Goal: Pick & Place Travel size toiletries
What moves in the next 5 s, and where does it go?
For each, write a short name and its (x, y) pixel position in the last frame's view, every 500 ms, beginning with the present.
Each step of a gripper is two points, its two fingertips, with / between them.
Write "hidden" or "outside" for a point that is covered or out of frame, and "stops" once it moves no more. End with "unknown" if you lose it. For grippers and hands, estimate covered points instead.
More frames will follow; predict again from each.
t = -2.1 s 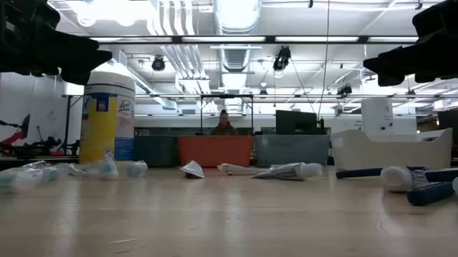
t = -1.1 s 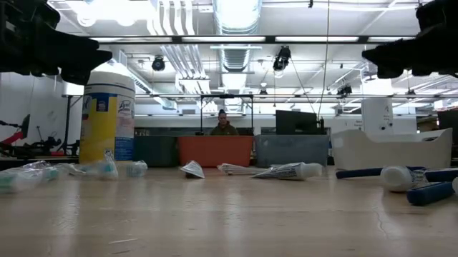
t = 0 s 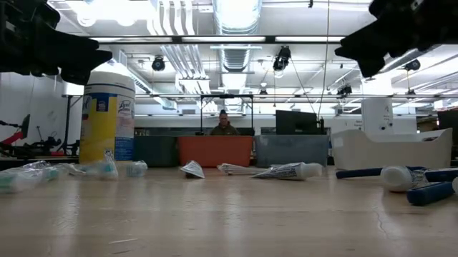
robot's right gripper: (339, 45)/(334, 53) (316, 41)/(313, 47) (303, 69)/(299, 75) (303, 91)/(301, 98) (300, 88)/(302, 97) (318, 104)/(321, 110) (331, 137)/(338, 140) (346, 135)/(352, 138) (366, 137)/(372, 140) (367, 160)/(372, 159) (363, 169)/(367, 167)

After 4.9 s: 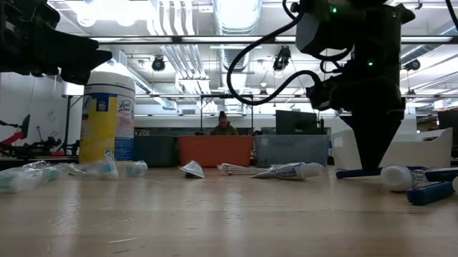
blue disposable razor: (381, 172) (381, 172) (381, 172) (371, 153) (358, 126) (346, 99) (357, 112) (366, 127) hidden hidden hidden
robot's right gripper: (368, 170)/(372, 167) (361, 174)/(363, 172) (363, 177)/(364, 177) (350, 161)/(351, 160) (321, 115)/(323, 116) (329, 101)/(332, 101) (346, 110)/(349, 110) (349, 129)/(352, 129) (351, 141)/(354, 142) (349, 142)/(357, 142) (352, 136)/(362, 136)

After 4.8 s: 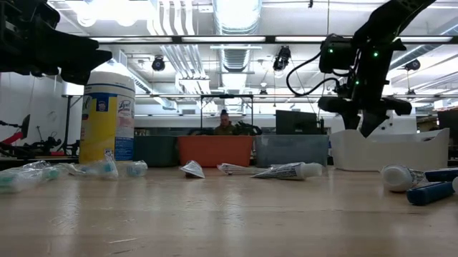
blue disposable razor: (437, 188) (437, 188) (437, 188) (437, 188) (437, 188) (437, 188) (437, 188) (438, 189) (443, 191) (428, 189) (406, 176)
white-capped toothpaste tube: (404, 178) (404, 178) (404, 178) (404, 178) (404, 178) (404, 178) (404, 178) (404, 178) (404, 178) (398, 178) (390, 177)
robot's right gripper: (350, 141)/(360, 140) (351, 132)/(360, 132) (349, 119)/(356, 120) (353, 113)/(357, 116) (391, 112)/(389, 115) outside/(451, 120) outside/(444, 160) outside/(431, 177) outside/(440, 195) (440, 198)/(428, 196) (417, 189)/(413, 188)

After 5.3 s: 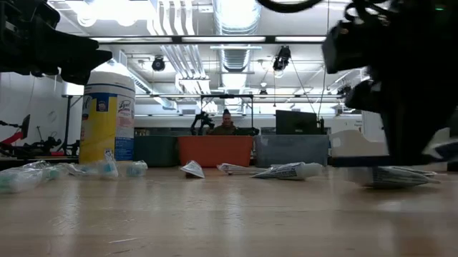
blue disposable razor: (397, 159) (357, 129) (324, 103) (321, 95) (334, 107) (356, 120) (375, 130) hidden hidden hidden hidden
robot's right gripper: (401, 161)/(398, 161) (335, 120)/(333, 121) (325, 102)/(325, 103) (318, 98)/(319, 98) (330, 108)/(332, 108) (350, 123)/(354, 123) (366, 137)/(370, 137) (366, 139)/(373, 138) (366, 139)/(373, 138) (363, 139)/(369, 138) (353, 130)/(358, 129)

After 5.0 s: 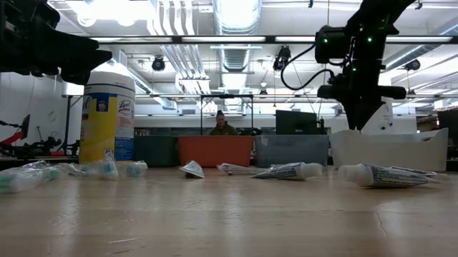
small white toothpaste tube: (402, 173) (402, 173) (402, 173) (402, 173) (402, 173) (402, 173) (402, 173) (403, 173) (407, 173) (419, 173) (390, 148)
robot's right gripper: (353, 130)/(358, 129) (337, 114)/(341, 114) (331, 112)/(335, 112) (334, 115)/(338, 115) (341, 114)/(347, 118) (400, 117)/(374, 120) (407, 141)/(374, 138) (415, 169)/(383, 162) (417, 184)/(392, 177) (406, 180)/(400, 179) (380, 152)/(374, 151)

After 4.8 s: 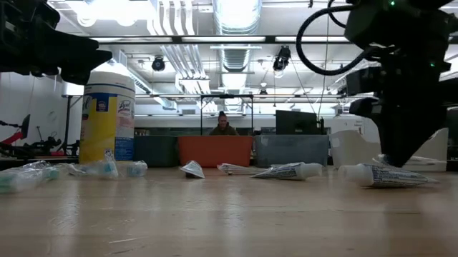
small white toothpaste tube: (406, 161) (366, 130) (343, 117) (319, 109) (302, 107) (298, 114) (301, 127) (299, 138) hidden hidden hidden
robot's right gripper: (393, 165)/(387, 163) (356, 132)/(350, 132) (329, 109)/(326, 109) (307, 109)/(305, 109) (291, 103)/(291, 102) (288, 111)/(290, 111) (293, 126)/(295, 126) (293, 134)/(296, 135) (294, 137)/(297, 138) (294, 140)/(301, 141) (294, 137)/(302, 139)

